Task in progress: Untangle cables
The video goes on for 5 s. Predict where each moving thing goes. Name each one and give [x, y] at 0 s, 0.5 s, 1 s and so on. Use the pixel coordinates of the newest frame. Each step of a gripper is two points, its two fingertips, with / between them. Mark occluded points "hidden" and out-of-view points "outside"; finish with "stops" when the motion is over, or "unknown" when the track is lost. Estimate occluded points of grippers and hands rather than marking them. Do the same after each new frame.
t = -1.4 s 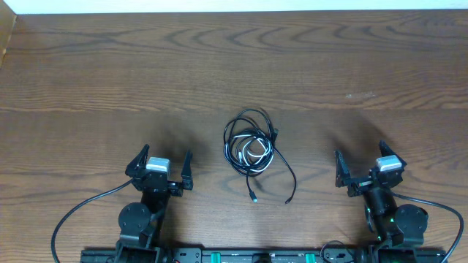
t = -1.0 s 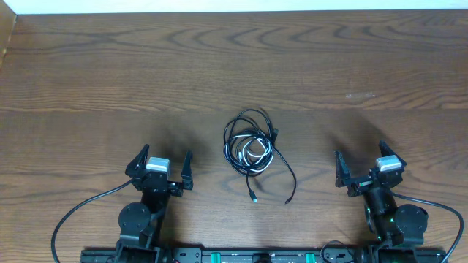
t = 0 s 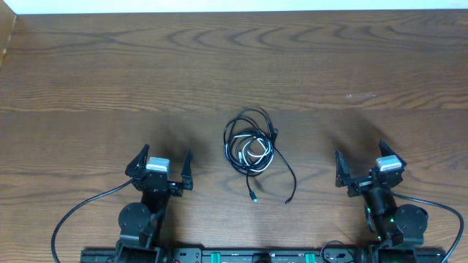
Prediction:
robot's left gripper: [152, 145]/[189, 152] [152, 145]/[189, 152] [151, 145]/[189, 153] [152, 145]/[190, 153] [152, 149]/[190, 157] [149, 141]/[188, 149] [150, 139]/[189, 146] [151, 140]/[189, 147] [151, 125]/[190, 132] [155, 119]/[193, 126] [155, 117]/[193, 124]

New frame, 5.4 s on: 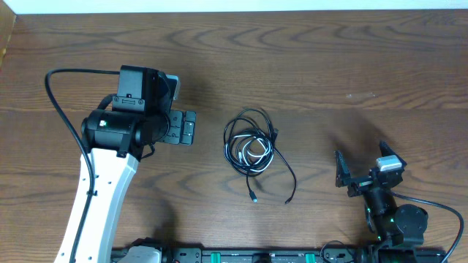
robot's left gripper: [155, 117]/[193, 124] [156, 110]/[194, 117] [161, 113]/[197, 120] [161, 112]/[197, 119] [161, 112]/[197, 119] [161, 107]/[197, 114] [161, 107]/[197, 114] [180, 114]/[214, 128] [203, 116]/[234, 136] [205, 119]/[238, 135] [207, 115]/[241, 128]

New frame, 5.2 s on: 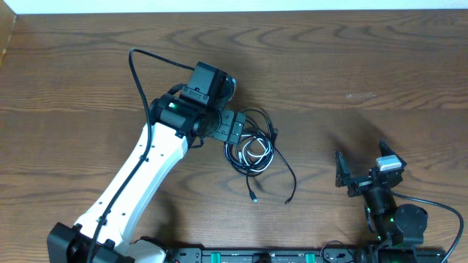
black cable: [254, 148] [254, 148] [254, 148] [254, 148] [255, 150] [257, 150] [260, 133] [267, 129] [271, 134] [280, 137] [287, 142]
white cable: [253, 151] [253, 151] [253, 151] [253, 151] [254, 152] [256, 154] [256, 140] [265, 138] [270, 141] [279, 141] [282, 150]
robot's left gripper: [207, 116]/[241, 127] [222, 114]/[256, 125] [240, 127]/[266, 148] [251, 115]/[269, 142] [252, 127]/[263, 147] [257, 136]/[258, 137] [261, 111]/[262, 112] [267, 116]/[268, 117] [272, 122]/[272, 123] [287, 123]/[287, 125] [292, 133]/[293, 135]
robot's right gripper: [338, 152]/[377, 143] [338, 152]/[377, 143] [338, 152]/[377, 143] [338, 152]/[377, 143] [338, 152]/[377, 143] [338, 152]/[377, 143] [338, 152]/[377, 143] [334, 152]/[372, 141] [317, 159]/[348, 134] [300, 163]/[309, 125] [300, 166]/[303, 127]

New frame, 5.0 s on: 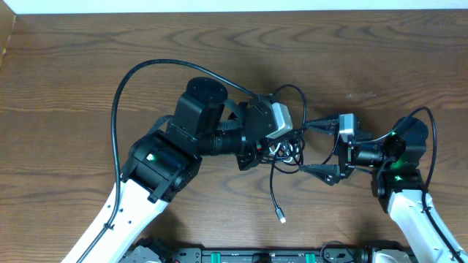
black cable: [287, 142] [280, 160] [259, 191] [259, 191] [259, 191] [259, 191] [259, 191] [258, 191] [255, 191] [256, 183] [263, 172]
white cable: [282, 150] [274, 163] [253, 183] [253, 183] [253, 183] [253, 183] [253, 183] [252, 183] [251, 183] [251, 175] [258, 163]
robot's left gripper: [293, 134]/[293, 136] [298, 137]/[298, 138] [295, 135]/[296, 137] [266, 135]/[275, 154] [253, 147]/[267, 179] [256, 139]/[262, 176] [264, 157]/[255, 193] [273, 170]/[261, 202] [269, 184]/[268, 185] [271, 166]/[270, 168] [272, 176]/[271, 177]
robot's right gripper: [300, 166]/[302, 127] [291, 179]/[288, 137] [289, 184]/[284, 141] [282, 168]/[290, 138] [288, 159]/[308, 142] [291, 156]/[314, 140] [295, 152]/[319, 138] [297, 152]/[321, 138] [297, 152]/[321, 138] [296, 150]/[320, 139] [294, 141]/[313, 129]

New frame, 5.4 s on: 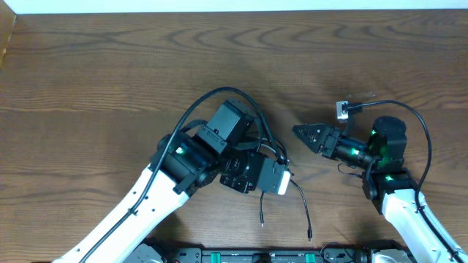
black cable: [269, 162] [277, 159] [284, 155] [291, 153] [298, 151] [297, 154] [296, 157] [316, 165] [324, 170] [320, 152] [310, 136]
white cable: [265, 152] [274, 146] [282, 142] [287, 145] [294, 149] [293, 151] [291, 152] [311, 161] [318, 168] [314, 149] [304, 133]
robot's left gripper: [272, 168]/[271, 170] [282, 158]/[281, 160] [285, 160]/[284, 162] [264, 177]/[263, 178] [253, 175]/[252, 177] [238, 173]/[238, 174] [275, 151]/[274, 152] [302, 154]/[301, 156] [308, 161]/[307, 162] [308, 135]/[307, 137] [296, 113]/[296, 115]
robot's right gripper: [294, 129]/[302, 134] [289, 136]/[292, 145] [289, 141]/[289, 141] [306, 131]/[306, 131] [334, 122]/[334, 122] [391, 106]/[391, 106] [361, 118]/[363, 125] [345, 129]/[346, 138] [329, 130]/[329, 140] [329, 128]/[331, 136] [333, 118]/[339, 119]

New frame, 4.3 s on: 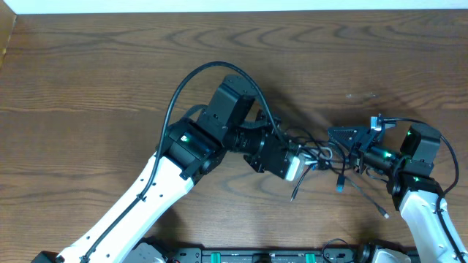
black cable: [320, 157] [319, 144] [298, 124] [292, 124] [292, 134] [295, 145] [291, 148] [290, 148] [289, 151] [289, 154] [289, 156]
white cable: [315, 155] [313, 140] [290, 122] [282, 123] [284, 132] [290, 141] [288, 142] [287, 139] [287, 144] [287, 150] [287, 154]
robot's left gripper: [305, 147]/[304, 149] [301, 122]/[301, 124] [279, 105]/[279, 106] [264, 105]/[264, 107] [270, 109]/[270, 110] [283, 120]/[283, 122] [281, 106]/[281, 108] [281, 106]/[282, 108] [274, 93]/[274, 95] [229, 72]/[230, 73] [228, 98]/[229, 99]
robot's right gripper: [329, 130]/[329, 140] [332, 119]/[337, 122] [343, 108]/[352, 108] [334, 114]/[346, 107] [317, 134]/[324, 121] [308, 142]/[313, 125] [300, 156]/[302, 134] [294, 153]/[295, 145] [296, 146]/[296, 146] [308, 138]/[308, 138] [318, 122]/[324, 118]

